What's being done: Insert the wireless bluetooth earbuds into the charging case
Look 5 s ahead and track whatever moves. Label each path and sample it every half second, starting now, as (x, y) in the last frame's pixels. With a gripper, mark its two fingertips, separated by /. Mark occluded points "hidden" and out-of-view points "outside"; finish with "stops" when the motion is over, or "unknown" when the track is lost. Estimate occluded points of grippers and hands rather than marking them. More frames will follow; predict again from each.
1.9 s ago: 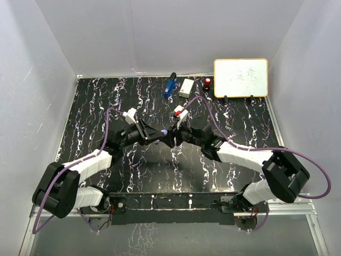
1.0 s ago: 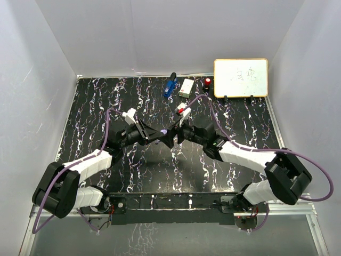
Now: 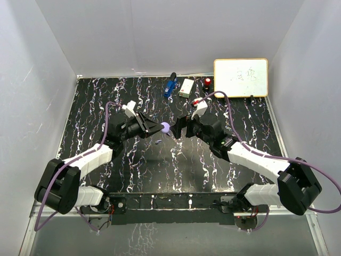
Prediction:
purple charging case: (165, 127) (165, 127) (164, 126) (160, 123) (145, 118) (141, 121) (138, 122) (136, 122) (135, 122) stops
robot's left gripper: (162, 128)/(164, 126) (163, 128)/(164, 126) (162, 126)/(163, 125) (159, 123)/(160, 122) (143, 119)/(143, 117) (138, 121)/(139, 119) (135, 122)/(135, 120) (134, 122)/(134, 120) (133, 122)/(134, 120) (133, 122)/(133, 120) (131, 121)/(131, 119)
robot's right gripper: (170, 127)/(186, 122) (168, 126)/(185, 121) (167, 126)/(184, 121) (169, 127)/(185, 124) (164, 131)/(179, 125) (161, 141)/(175, 135) (159, 145)/(172, 138) (158, 144)/(169, 138) (156, 144)/(166, 138) (156, 143)/(165, 138) (154, 145)/(161, 141)

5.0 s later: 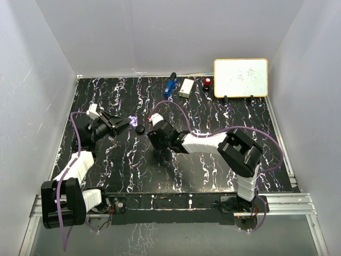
purple charging case: (133, 121) (131, 121) (132, 123) (132, 124) (132, 124) (133, 124) (133, 124) (133, 124) (135, 125) (146, 125) (152, 124)
robot's left gripper: (131, 121)/(131, 119) (129, 121)/(129, 119) (130, 123)/(130, 121) (130, 124)/(130, 122) (130, 124)/(130, 122) (130, 124)/(130, 122) (130, 124)/(130, 122) (130, 124)/(130, 122) (133, 125)/(133, 123) (146, 126)/(146, 124) (150, 125)/(150, 122)
robot's right gripper: (154, 146)/(161, 141) (156, 144)/(164, 139) (161, 131)/(169, 127) (164, 135)/(172, 131) (164, 134)/(171, 131) (165, 133)/(169, 131) (165, 133)/(169, 131) (166, 132)/(168, 131) (168, 121)/(170, 120) (164, 113)/(166, 112) (160, 110)/(161, 108)

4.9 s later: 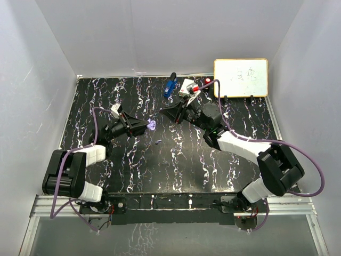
purple charging case: (151, 125) (153, 123) (156, 121) (157, 120) (158, 119) (158, 119) (158, 119) (158, 119) (158, 118) (151, 115) (143, 115)
purple earbud: (161, 109) (160, 111) (159, 112) (157, 114) (157, 114) (157, 114) (157, 115) (157, 116) (157, 117) (150, 113) (143, 114)
robot's left gripper: (150, 125)/(149, 123) (154, 122)/(153, 120) (154, 120)/(153, 118) (156, 119)/(155, 117) (156, 118)/(155, 116) (156, 118)/(156, 116) (156, 118)/(156, 116) (156, 118)/(156, 115) (156, 117)/(156, 115) (151, 115)/(150, 113) (142, 116)/(141, 114)
robot's right gripper: (160, 110)/(162, 108) (158, 110)/(159, 109) (158, 113)/(159, 111) (158, 113)/(159, 112) (158, 113)/(159, 112) (157, 114)/(159, 113) (158, 114)/(159, 113) (157, 115)/(160, 112) (158, 113)/(161, 110) (166, 115)/(172, 112) (162, 144)/(168, 141)

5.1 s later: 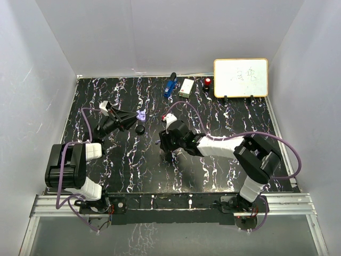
purple charging case: (141, 116) (137, 117) (137, 118) (137, 118) (136, 117) (134, 117) (133, 117) (131, 117) stops
purple earbud: (142, 114) (138, 115) (138, 116) (138, 116) (137, 116) (135, 116) (134, 115) (132, 115) stops
robot's left gripper: (139, 115)/(138, 113) (135, 116)/(134, 114) (135, 117)/(134, 115) (135, 117)/(134, 115) (134, 117)/(133, 115) (131, 116)/(130, 114) (130, 116)/(129, 114) (129, 116)/(128, 114) stops
robot's right gripper: (161, 146)/(167, 143) (156, 151)/(163, 147) (153, 149)/(159, 145) (150, 147)/(156, 143) (148, 144)/(155, 141) (148, 137)/(155, 133) (153, 138)/(160, 134) (153, 138)/(159, 134) (154, 139)/(159, 135) stops

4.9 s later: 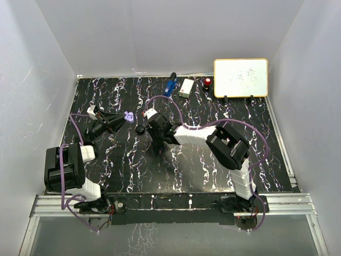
purple charging case: (129, 117) (129, 117) (133, 119) (143, 121) (149, 120) (155, 120) (158, 120) stops
purple earbud: (130, 115) (130, 116) (134, 117) (144, 119) (150, 118) (156, 118) (159, 118) stops
robot's left gripper: (127, 116)/(126, 114) (127, 117)/(125, 115) (127, 118)/(126, 116) (141, 120)/(140, 118) (148, 119)/(147, 117) (154, 120)/(153, 117) (157, 120)/(156, 117) stops
robot's right gripper: (154, 139)/(157, 137) (155, 138)/(157, 137) (159, 127)/(162, 126) (164, 116)/(166, 114) (162, 115)/(164, 113) (161, 116)/(162, 113) (160, 119)/(161, 117) stops

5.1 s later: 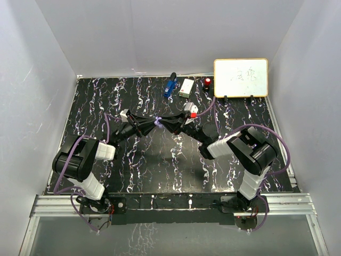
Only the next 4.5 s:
purple charging case: (158, 122) (158, 122) (158, 122) (158, 121) (159, 120) (159, 118) (161, 114) (161, 110) (162, 111) (162, 113)
purple earbud: (159, 121) (159, 121) (159, 120) (159, 119) (160, 118) (161, 117) (162, 113) (163, 108) (164, 110) (163, 111)
purple earbud: (160, 118) (160, 118) (160, 118) (160, 118) (161, 118) (161, 119) (162, 116) (162, 112) (163, 113) (163, 115)
robot's left gripper: (157, 122)/(157, 119) (157, 122)/(156, 119) (157, 121)/(156, 119) (157, 120)/(156, 117) (158, 119)/(156, 116) (158, 120)/(157, 117) (159, 113)/(158, 110) (160, 110)/(159, 107) (161, 111)/(160, 109) (160, 113)/(159, 111)
robot's right gripper: (159, 119)/(160, 116) (159, 119)/(160, 117) (159, 119)/(160, 117) (159, 119)/(161, 116) (159, 119)/(161, 115) (159, 120)/(164, 112) (166, 113)/(176, 103) (161, 124)/(173, 115) (161, 119)/(174, 111) (161, 117)/(175, 109)

